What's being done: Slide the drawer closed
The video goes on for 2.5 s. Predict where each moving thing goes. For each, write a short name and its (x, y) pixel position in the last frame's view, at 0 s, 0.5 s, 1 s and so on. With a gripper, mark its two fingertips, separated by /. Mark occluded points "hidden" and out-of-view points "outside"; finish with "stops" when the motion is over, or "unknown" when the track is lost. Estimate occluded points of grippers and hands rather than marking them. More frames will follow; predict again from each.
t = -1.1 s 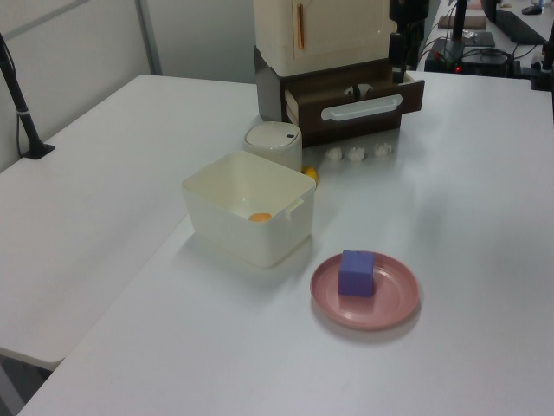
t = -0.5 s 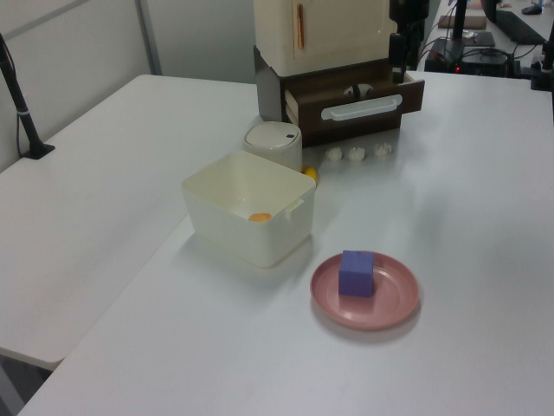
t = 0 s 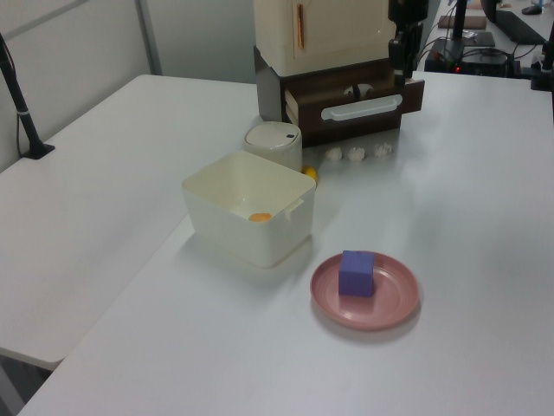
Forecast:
brown drawer with white handle: (349, 96) (349, 96) (348, 95) (342, 86) (334, 76) (334, 76)
gripper: (406, 77)/(399, 84) (398, 101)/(398, 101) (376, 123)/(375, 123) (361, 112)/(361, 112) (359, 100)/(358, 100) (377, 97)/(369, 103)

